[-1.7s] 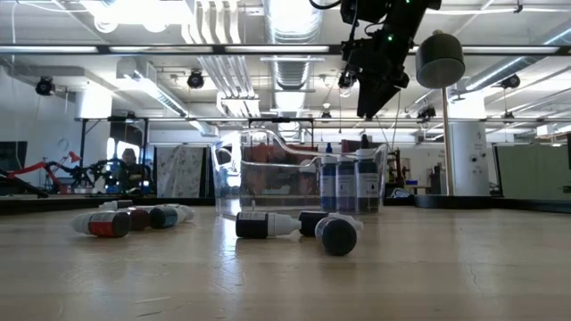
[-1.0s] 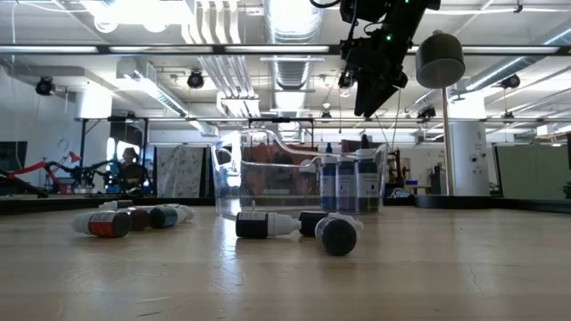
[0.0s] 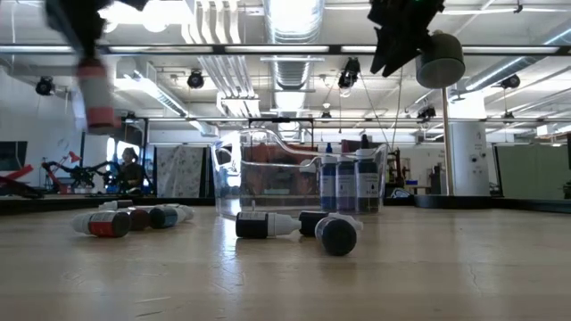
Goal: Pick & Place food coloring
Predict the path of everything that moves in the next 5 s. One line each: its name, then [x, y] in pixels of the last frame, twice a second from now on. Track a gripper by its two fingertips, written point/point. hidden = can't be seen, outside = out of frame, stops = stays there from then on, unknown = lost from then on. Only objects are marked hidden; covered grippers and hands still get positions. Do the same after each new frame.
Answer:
large red dye bottle: [95, 87] [166, 117] [237, 147] [308, 177] [310, 177] stops
robot's left gripper: [95, 64]/[95, 60] [240, 86]/[241, 85] [292, 136]/[293, 136] [301, 161]/[302, 161] [300, 160]/[301, 162] [305, 159]/[306, 161] [302, 157]/[303, 160] [305, 107]/[308, 108] [173, 137]/[179, 139] [114, 178]/[120, 183] [122, 196]/[126, 202]
robot's right gripper: [372, 75]/[383, 78] [394, 78]/[404, 80] [406, 87]/[416, 88] [421, 95]/[432, 96] [422, 102]/[432, 102] [419, 101]/[430, 101] stops

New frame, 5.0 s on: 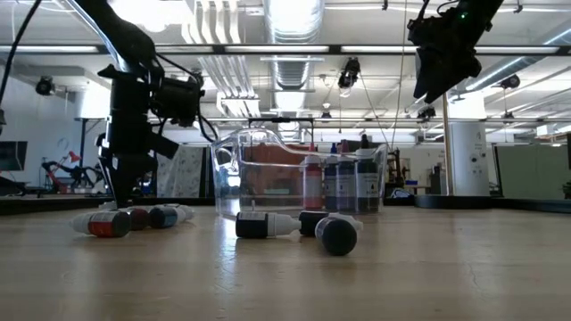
small dark bottle with white cap: [116, 206] [155, 173] [193, 141] [232, 108] [250, 141] [268, 173] [286, 206] [286, 206] [286, 206] [266, 206] [252, 206]
small dark bottle with white cap: [329, 224] [329, 224] [329, 224] [329, 224] [329, 224] [329, 224] [329, 224] [332, 223] [314, 135] [306, 153] [310, 204]
robot's left gripper: [122, 196]/[126, 202] [117, 205]/[118, 209] [119, 208]/[120, 208] [237, 113]/[238, 112] [267, 125]/[272, 124] [227, 74]/[231, 69] [182, 77]/[183, 71] [169, 74]/[170, 68] [169, 76]/[170, 70] [163, 90]/[166, 85] [142, 162]/[148, 160]
robot's right gripper: [416, 99]/[427, 104] [416, 99]/[426, 103] [416, 99]/[426, 103] [415, 98]/[426, 104] [416, 97]/[426, 108] [408, 113]/[411, 131] [350, 169]/[362, 180] [313, 229]/[332, 224] [319, 179]/[324, 180] [281, 71]/[299, 87] [334, 94]/[361, 106]

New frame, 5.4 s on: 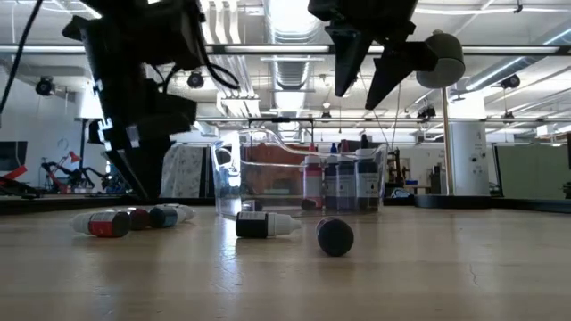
small olive-label bottle: [176, 213] [173, 213] [173, 214] [170, 214] [176, 173] [218, 168] [280, 207] stops
small dark bottle with white cap: [178, 212] [190, 212] [195, 213] [200, 213] stops
small purple dye bottle: [335, 235] [335, 235] [335, 235] [335, 235] [335, 235] [335, 235] [335, 235] [335, 235] [334, 235] [329, 234] [320, 231]
robot's left gripper: [150, 195]/[157, 197] [174, 199]/[182, 199] [182, 203]/[189, 204] [169, 221]/[175, 223] [178, 200]/[179, 200] [264, 64]/[265, 63] [277, 92]/[285, 87] [222, 84]/[224, 79] [178, 95]/[180, 85] [161, 95]/[162, 82] [161, 93]/[162, 79]
robot's right gripper: [340, 96]/[368, 108] [341, 97]/[368, 109] [341, 98]/[368, 109] [342, 99]/[368, 110] [344, 101]/[369, 111] [350, 109]/[374, 117] [356, 103]/[377, 114] [400, 121]/[383, 143] [390, 189]/[314, 178] [347, 232]/[293, 220] [349, 250]/[317, 244]

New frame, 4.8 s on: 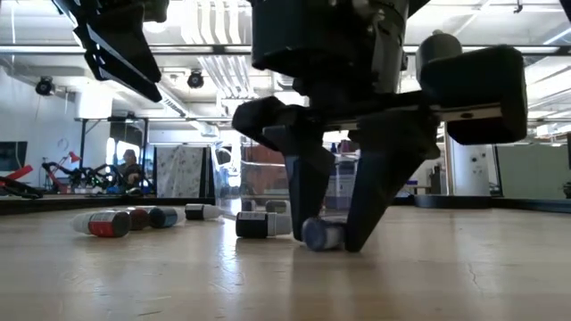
small dark bottle with white cap: [204, 212] [204, 212] [204, 212] [204, 212] [204, 212] [204, 212] [204, 212] [209, 162] [225, 136] [252, 194] [257, 206]
small purple dye bottle: [326, 234] [312, 227] [282, 85] [308, 198] [312, 204] stops
small navy dye bottle: [267, 225] [267, 225] [243, 222] [236, 222] [247, 221] stops
robot's left gripper: [161, 93]/[162, 79] [164, 92]/[166, 80] [165, 92]/[167, 80] [161, 103]/[165, 91] [180, 139]/[176, 135] [207, 187]/[202, 191] [207, 219]/[203, 221] [189, 215]/[189, 215] [252, 72]/[254, 69] [223, 51]/[225, 40] [191, 39]/[191, 20]
robot's right gripper: [350, 252]/[305, 242] [340, 234]/[334, 234] [288, 98]/[289, 98] [295, 88]/[304, 92] [362, 84]/[359, 86] [424, 86]/[425, 87] [423, 89]/[426, 89] [410, 85]/[415, 83] [401, 84]/[409, 82] [364, 86]/[373, 91] [288, 185]/[318, 194]

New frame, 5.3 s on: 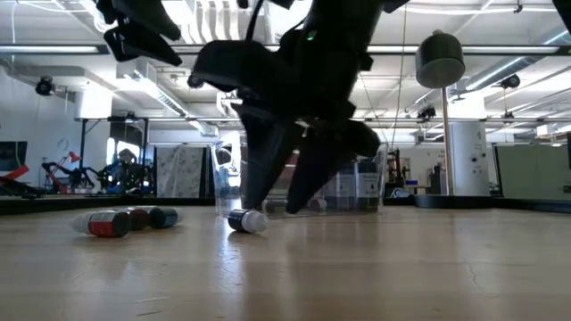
small olive-label bottle: [281, 207] hidden [281, 207] [291, 206] [297, 206] stops
small navy dye bottle: [248, 221] [252, 221] [260, 152] [262, 174] [268, 207] [271, 207] [270, 207] [270, 207] [270, 207] [280, 208] [280, 208]
small black bottle with white cap: [141, 214] [141, 214] [141, 214] [141, 214] [141, 214] [142, 214] [153, 210] [202, 184] [252, 159] [269, 209] [270, 209]
robot's left gripper: [182, 55]/[183, 37] [178, 67]/[179, 50] [174, 68]/[173, 50] [150, 93]/[148, 80] [135, 169]/[120, 160] [143, 205]/[127, 205] [144, 225]/[138, 227] [184, 159]/[184, 159] [261, 85]/[264, 84] [193, 85]/[186, 80] [112, 152]/[60, 156]
robot's right gripper: [256, 203]/[291, 208] [237, 232]/[263, 233] [252, 101]/[261, 106] [274, 50]/[299, 70] [322, 88]/[345, 98] [348, 123]/[369, 126] [346, 124]/[366, 127] [348, 124]/[366, 127] [352, 123]/[371, 126] [309, 92]/[319, 103] [275, 78]/[285, 90]

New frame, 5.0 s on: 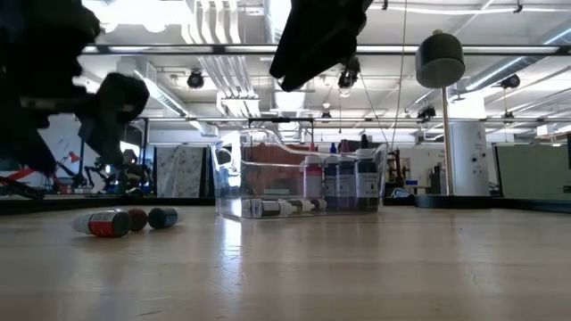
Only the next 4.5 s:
small red-label bottle: [101, 224] [98, 224] [89, 226] stops
small dark bottle with white cap: hidden [139, 218] [125, 217] [173, 157] [257, 123] [253, 206] stops
robot's left gripper: [112, 152]/[60, 156] [110, 216]/[60, 225] [107, 228]/[93, 230] [170, 135]/[169, 135] [267, 88]/[269, 89] [217, 79]/[214, 72] [143, 116]/[133, 107] [160, 88]/[160, 71] [159, 125]/[160, 109] [108, 175]/[106, 168]
robot's right gripper: [275, 78]/[285, 90] [274, 75]/[287, 90] [273, 76]/[286, 90] [289, 67]/[308, 81] [317, 59]/[333, 67] [324, 71]/[338, 78] [337, 70]/[351, 80] [422, 59]/[431, 62] [436, 91]/[442, 94] [442, 112]/[446, 109]

